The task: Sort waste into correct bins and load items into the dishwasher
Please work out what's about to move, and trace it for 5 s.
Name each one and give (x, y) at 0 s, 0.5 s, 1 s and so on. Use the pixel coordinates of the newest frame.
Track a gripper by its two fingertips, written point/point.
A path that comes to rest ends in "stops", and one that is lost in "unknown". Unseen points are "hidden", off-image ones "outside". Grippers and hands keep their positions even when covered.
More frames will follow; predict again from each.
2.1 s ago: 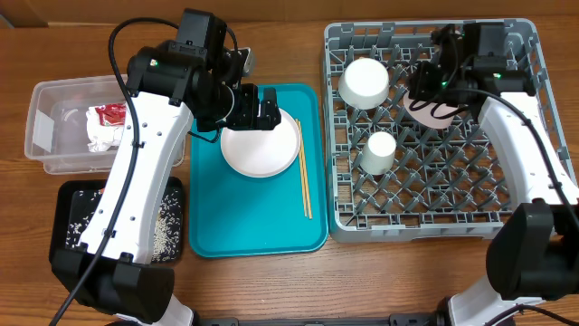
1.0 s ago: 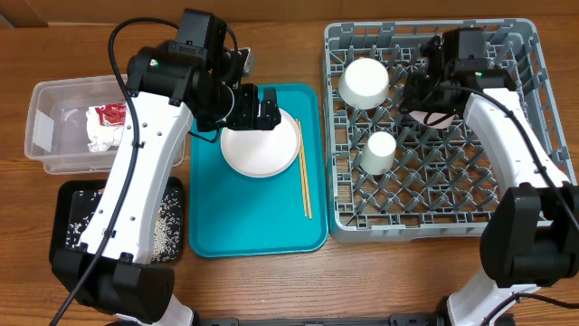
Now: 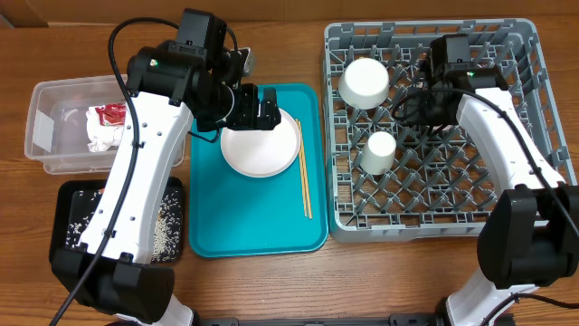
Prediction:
robot's right gripper: (417, 114)/(417, 114) (423, 72)/(423, 72) (424, 85)/(424, 85) (427, 103)/(427, 103) (450, 85)/(450, 85) (436, 117)/(436, 117) (431, 108)/(431, 108) (428, 90)/(428, 90) (407, 90)/(407, 90) (415, 95)/(415, 95) (411, 90)/(411, 90)

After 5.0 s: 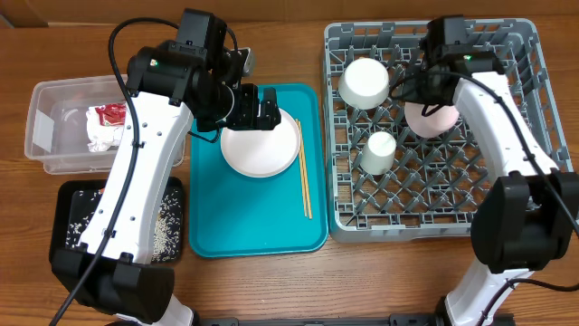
robot's left gripper: (234, 122)/(279, 119) (234, 122)/(279, 119) (234, 122)/(279, 119) (234, 122)/(279, 119) (234, 122)/(279, 119) (234, 122)/(279, 119) (237, 121)/(282, 114) (219, 129)/(267, 122) (219, 147)/(250, 142) (213, 153)/(244, 145) (218, 159)/(239, 154)
robot's right gripper: (411, 90)/(411, 90) (431, 83)/(431, 83) (428, 96)/(428, 96) (423, 83)/(436, 86) (425, 75)/(445, 81) (422, 95)/(443, 102) (411, 100)/(453, 113) stops

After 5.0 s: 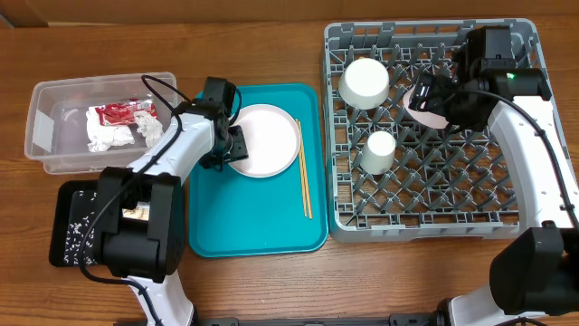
pale pink plate: (261, 140) (264, 142) (266, 131) (264, 101) (287, 115) (288, 116) (288, 117) (288, 118) (291, 115) (295, 112) (299, 110)
robot's left gripper: (218, 159)/(239, 154) (225, 157)/(235, 154) (226, 147)/(226, 147) (221, 110)/(221, 110) (242, 121)/(242, 121) (243, 123)/(243, 123) (243, 122)/(244, 122) (243, 122)/(243, 122) (243, 122)/(243, 122) (243, 123)/(245, 122) (238, 121)/(265, 113)
robot's right gripper: (411, 100)/(453, 113) (411, 100)/(453, 113) (411, 100)/(453, 113) (411, 100)/(453, 113) (411, 100)/(453, 113) (393, 98)/(416, 110) (355, 109)/(365, 113) (333, 112)/(343, 114) (329, 116)/(337, 118) (335, 117)/(335, 117) (346, 110)/(346, 110)

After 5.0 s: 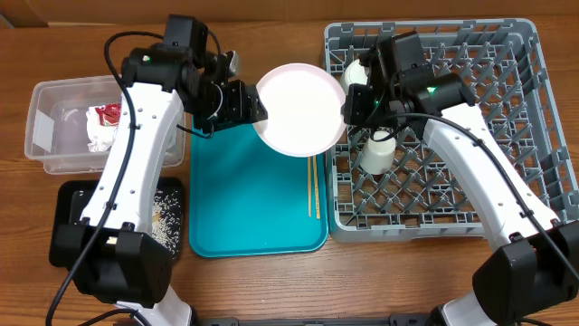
pale pink plate: (299, 110) (377, 76) (462, 76) (470, 116) (460, 129) (459, 136) (470, 143) (476, 143) stops
robot's left gripper: (238, 121)/(265, 113) (220, 114)/(257, 101) (204, 115)/(245, 104) stops
robot's right gripper: (346, 110)/(346, 110) (431, 71)/(431, 71) (525, 80)/(525, 80) (519, 114)/(519, 113) (505, 123)/(505, 123) (501, 116)/(501, 115) (514, 116)/(514, 116) (516, 112)/(516, 112) (516, 111)/(516, 111) (517, 115)/(517, 115) (514, 119)/(514, 119)

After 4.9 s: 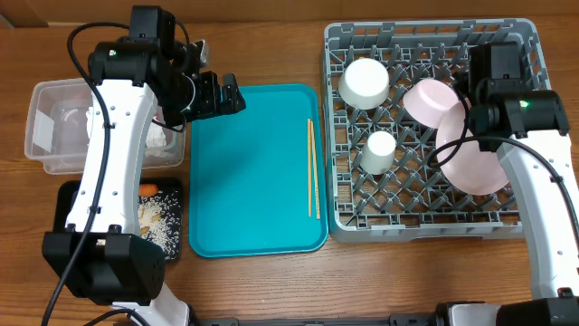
pale pink plate: (476, 147) (478, 147) (477, 145) (477, 151) (476, 162) (468, 150) (467, 152) (465, 175) (465, 173) (466, 170) (466, 168)
robot's right gripper: (513, 119)/(513, 119) (518, 119)/(518, 119) (521, 122)/(521, 122) (523, 129)/(523, 129) (520, 138)/(520, 138) (503, 128)/(553, 103) (488, 127)/(540, 101) (448, 144)/(498, 120) (349, 148)/(381, 125) (276, 179)/(290, 146) (231, 187)/(262, 163)

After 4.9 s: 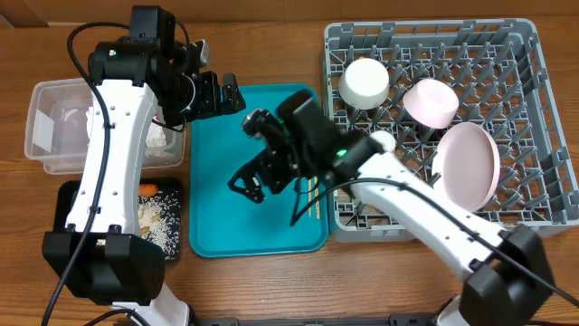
wooden chopstick: (309, 168) (309, 168) (309, 168) (309, 168) (309, 168) (309, 168) (309, 168) (309, 168) (309, 168) (309, 168) (298, 165)
robot's left gripper: (202, 115)/(243, 105) (184, 112)/(229, 102) (70, 118)/(120, 94) (29, 139)/(81, 110) stops
robot's right gripper: (233, 187)/(261, 161) (237, 179)/(275, 162) (235, 176)/(273, 160) (242, 173)/(282, 162) (252, 159)/(294, 152) (254, 153)/(296, 155) (274, 164)/(309, 177) (281, 171)/(307, 174) (289, 174)/(309, 177) (291, 175)/(313, 179) (287, 166)/(307, 171)

